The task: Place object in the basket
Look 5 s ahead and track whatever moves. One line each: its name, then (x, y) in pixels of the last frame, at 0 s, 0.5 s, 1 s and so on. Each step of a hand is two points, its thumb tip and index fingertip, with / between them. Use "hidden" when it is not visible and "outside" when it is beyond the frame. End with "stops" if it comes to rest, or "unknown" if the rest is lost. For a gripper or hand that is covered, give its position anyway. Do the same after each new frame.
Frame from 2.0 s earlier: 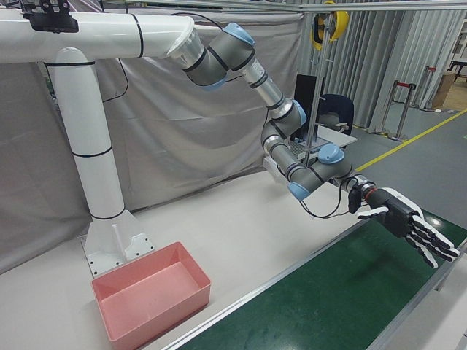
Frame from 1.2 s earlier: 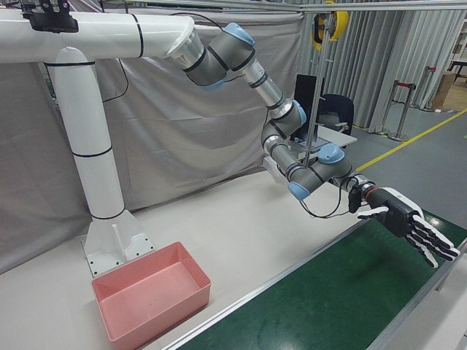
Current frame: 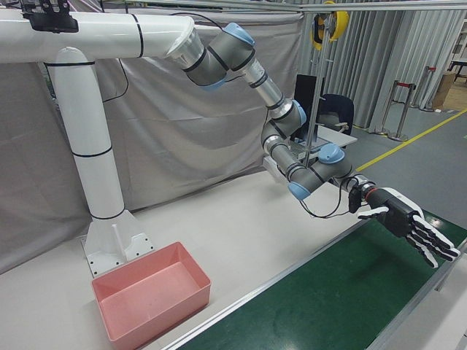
clear bottle with yellow cap: hidden hidden hidden (205, 349) (217, 347) (229, 345) (239, 340) (248, 334) (257, 328) (265, 322) (274, 317)
five-fingered robot hand: (358, 215)/(460, 252) (352, 216)/(458, 255) (345, 216)/(456, 259) (331, 222)/(442, 271) (293, 244)/(393, 306) (256, 265)/(344, 342) (246, 272)/(331, 349) (243, 276)/(328, 349) (239, 279)/(323, 349) (243, 286)/(311, 345) (254, 295)/(293, 336)

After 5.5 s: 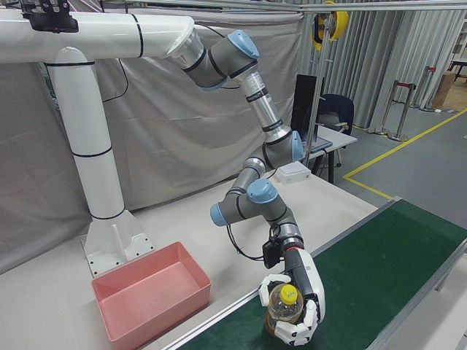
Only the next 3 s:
clear bottle with yellow cap: (282, 312) (256, 299) (230, 285) (199, 278) (166, 277) (132, 277) (133, 287)
five-fingered robot hand: (264, 303)/(277, 328) (237, 289)/(247, 315) (211, 274)/(217, 302) (184, 263)/(184, 297) (157, 257)/(148, 299) (131, 250)/(112, 302) (115, 235)/(98, 304)

